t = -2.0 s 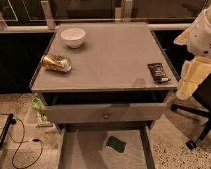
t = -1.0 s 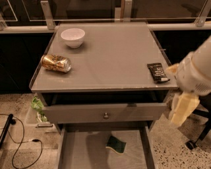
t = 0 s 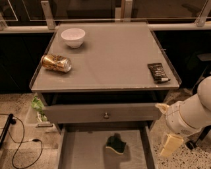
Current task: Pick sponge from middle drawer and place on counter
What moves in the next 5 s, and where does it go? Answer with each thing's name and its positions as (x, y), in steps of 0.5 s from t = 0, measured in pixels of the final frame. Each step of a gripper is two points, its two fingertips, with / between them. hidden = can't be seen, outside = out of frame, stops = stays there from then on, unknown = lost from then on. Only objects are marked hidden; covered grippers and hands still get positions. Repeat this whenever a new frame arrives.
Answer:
gripper with yellow fingers: (156, 105)/(164, 155) (153, 115)/(157, 161) (153, 125)/(151, 166) (151, 128)/(148, 168) (148, 129)/(145, 168) (141, 130)/(137, 168) (134, 131)/(129, 168) (129, 133)/(125, 168) (125, 133)/(122, 167) (123, 133)/(122, 166) (123, 133)/(121, 166)

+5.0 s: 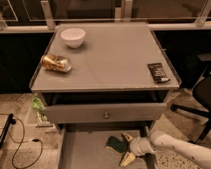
green and yellow sponge: (116, 145) (116, 145) (116, 145) (116, 145) (116, 145) (116, 145) (116, 145) (116, 144) (116, 145) (116, 146) (122, 140)
gripper with yellow fingers: (123, 133)/(121, 166) (123, 133)/(121, 168) (124, 132)/(120, 167) (124, 132)/(118, 164) (121, 135)/(117, 160) (120, 138)/(117, 155) (119, 140)/(117, 154) (119, 138)/(117, 152) (119, 139)/(117, 153) (119, 139)/(117, 156) (125, 133)/(124, 151)

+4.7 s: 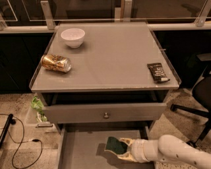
green and yellow sponge: (116, 146) (124, 136) (132, 126) (137, 116) (133, 105) (129, 94) (127, 89) (126, 84) (123, 72) (120, 68) (117, 65)
gripper with yellow fingers: (119, 140)/(118, 156) (128, 129)/(127, 148) (136, 119)/(136, 139) (140, 107)/(141, 129) (136, 95)/(138, 118) (132, 83)/(135, 106) (130, 78)/(133, 101) (128, 73)/(132, 95) (125, 62)/(128, 81) (123, 59)/(125, 77) (120, 56)/(121, 72)

